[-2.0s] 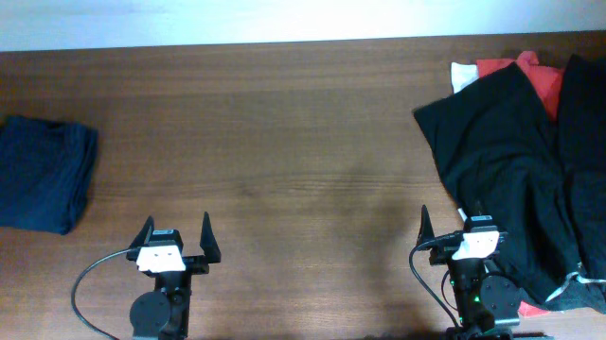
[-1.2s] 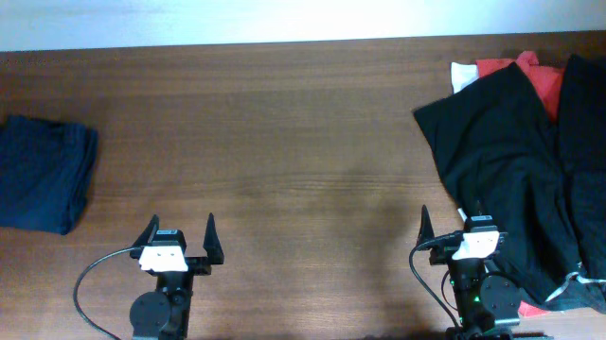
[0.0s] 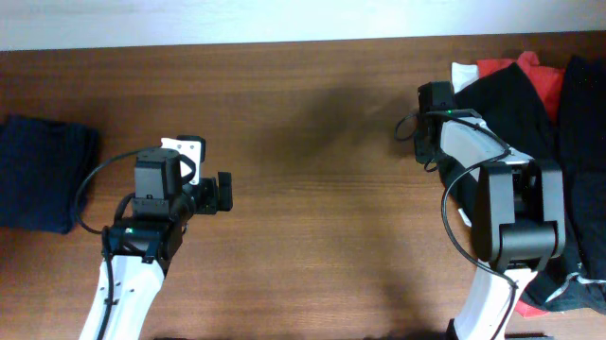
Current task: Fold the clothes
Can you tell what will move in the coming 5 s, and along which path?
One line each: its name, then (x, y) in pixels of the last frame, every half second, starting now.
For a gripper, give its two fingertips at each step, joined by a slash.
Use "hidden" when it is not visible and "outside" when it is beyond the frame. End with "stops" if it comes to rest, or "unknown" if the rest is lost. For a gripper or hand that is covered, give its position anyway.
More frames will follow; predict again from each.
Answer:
black shorts: (504, 178) (473, 115) (420, 132) (409, 135) (398, 136) (241, 161) (238, 161) (242, 163) (266, 174) (286, 191) (289, 191)
robot's left gripper: (180, 175)/(228, 177) (180, 174)/(228, 176) (197, 149)/(243, 157) (329, 200)/(356, 199) (297, 200)/(297, 200) (128, 182)/(133, 176) (173, 165)/(182, 160) (227, 193)/(235, 191) (226, 240)/(234, 238) (201, 235)/(208, 232) (194, 187)/(203, 184)
robot's right gripper: (442, 152)/(443, 152) (427, 4)/(427, 4) (421, 85)/(473, 85) (470, 94)/(523, 104) (497, 96)/(550, 110) (442, 78)/(486, 81) (371, 162)/(391, 162) (384, 151)/(404, 155) (417, 197)/(417, 197) (409, 174)/(445, 177) (299, 103)/(310, 101)

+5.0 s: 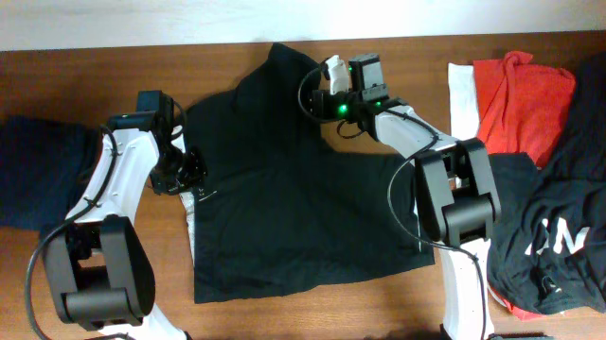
black shorts: (289, 191) (288, 181) (288, 181) (294, 177) (301, 175) (303, 175) (275, 195) (272, 198) (271, 199) (271, 199) (266, 203)
robot's left gripper: (194, 187)/(203, 184) (194, 189)/(203, 185) (194, 189)/(203, 185) (194, 190)/(203, 186) (188, 173)/(207, 165) (204, 181)/(211, 178) (168, 209)/(168, 209) (168, 217)/(168, 217) (165, 219)/(165, 219) (164, 218)/(164, 218) (146, 226)/(146, 226)
robot's right gripper: (299, 103)/(310, 101) (284, 74)/(314, 66) (290, 109)/(313, 98) (286, 110)/(286, 110) (412, 133)/(429, 131) (407, 184)/(420, 183) (416, 189)/(423, 190) (396, 177)/(396, 177) (393, 168)/(393, 168) (392, 165)/(392, 165) (388, 174)/(388, 174)

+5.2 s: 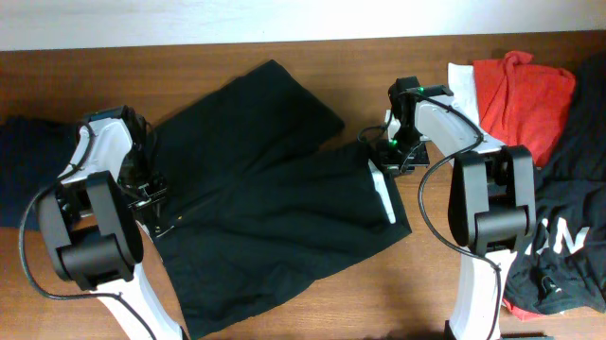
black shorts: (264, 204) (264, 204) (298, 194) (317, 189) (328, 187) (328, 187) (328, 187) (326, 189) (321, 193) (319, 183) (313, 146)
robot's left gripper: (146, 223)/(158, 218) (138, 227)/(167, 212) (145, 203)/(172, 187) (166, 176)/(195, 163) (167, 219)/(202, 211) (207, 286)/(231, 264) (217, 298)/(238, 273) (226, 294)/(227, 291) (226, 296)/(227, 294) (229, 282)/(229, 282) (174, 182)/(174, 182)
robot's right gripper: (391, 177)/(391, 177) (340, 118)/(361, 114) (401, 120)/(401, 120) (461, 110)/(503, 132) (462, 179)/(506, 206) (428, 261)/(453, 294) (428, 258)/(451, 292) (432, 262)/(455, 297) (434, 283)/(442, 294) (454, 241)/(454, 241) (427, 110)/(427, 110)

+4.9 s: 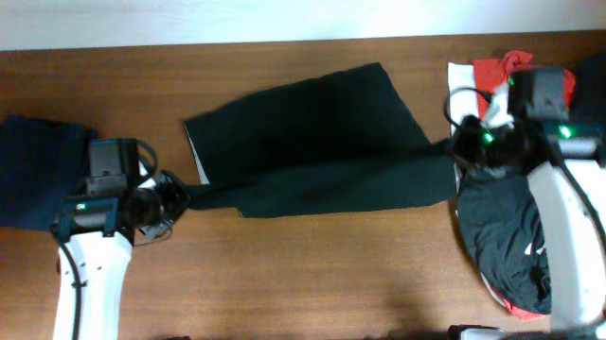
black shorts: (320, 151) (306, 136) (301, 125) (301, 125) (305, 133) (305, 148) (305, 152) (311, 156) (320, 160) (329, 165) (333, 166)
robot's left gripper: (187, 202)/(187, 202) (168, 134)/(168, 134) (152, 122)/(178, 96) (167, 149)/(193, 122) (205, 171)/(211, 166) (205, 214)/(214, 206) (201, 216)/(215, 201) (201, 216)/(215, 201) (200, 216)/(215, 201) (190, 214)/(207, 199) (209, 195)/(234, 177)
robot's right gripper: (448, 147)/(448, 147) (401, 61)/(401, 61) (378, 34)/(413, 45) (386, 103)/(398, 107) (407, 166)/(407, 166) (422, 157)/(437, 161) (415, 147)/(416, 147) (404, 140)/(425, 151) (422, 169)/(422, 169) (445, 179)/(461, 185) (441, 147)/(465, 156)

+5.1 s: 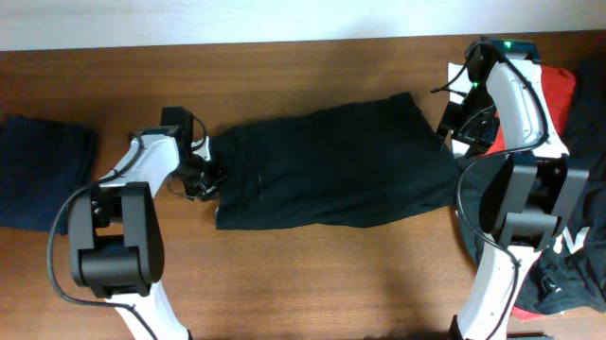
black shorts: (333, 166) (276, 158) (273, 153) (285, 160) (297, 167) (309, 175) (309, 177) (308, 180) (307, 196) (329, 192) (329, 193)
robot's left gripper: (228, 192)/(239, 186) (178, 155)/(179, 155) (198, 133)/(198, 133) (204, 127)/(205, 126) (243, 127)/(244, 127) (310, 145)/(313, 145) (308, 132)/(328, 129) (256, 92)/(276, 90) (230, 169)/(246, 169) (256, 131)/(290, 130) (300, 175)/(303, 175)
robot's right gripper: (441, 147)/(464, 156) (355, 138)/(355, 138) (261, 197)/(262, 197) (288, 186)/(291, 185) (360, 194)/(363, 194) (360, 202)/(363, 202) (376, 206)/(382, 205) (346, 162)/(351, 162) (347, 204)/(354, 203) (370, 139)/(386, 137) (388, 136)/(405, 134)

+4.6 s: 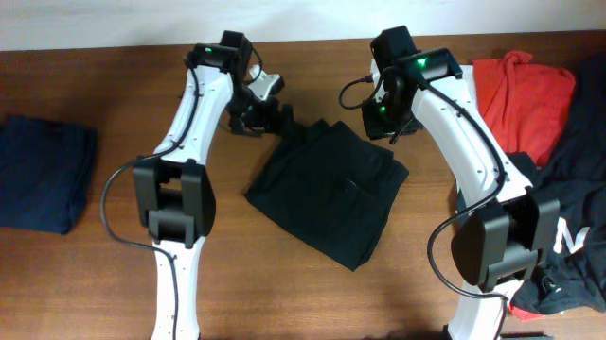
black shorts: (329, 192) (329, 194) (185, 154) (85, 131) (55, 136) (46, 149) (47, 148) (46, 150) stops
robot's left gripper: (265, 132)/(297, 133) (294, 176)/(294, 176) (175, 147)/(175, 148) (49, 111)/(50, 111) (9, 125)/(10, 124) outside (102, 104)/(148, 96) (196, 141)/(240, 144) (185, 201)/(234, 200) (168, 209)/(221, 210) (168, 209)/(221, 210)
robot's right gripper: (371, 132)/(388, 130) (402, 136)/(418, 135) (450, 141)/(467, 143) (450, 144)/(467, 146) (450, 145)/(467, 148) (450, 145)/(467, 148) (441, 144)/(474, 149) (425, 153)/(471, 159) (427, 202)/(473, 206) (438, 214)/(489, 217) (457, 212)/(514, 216)

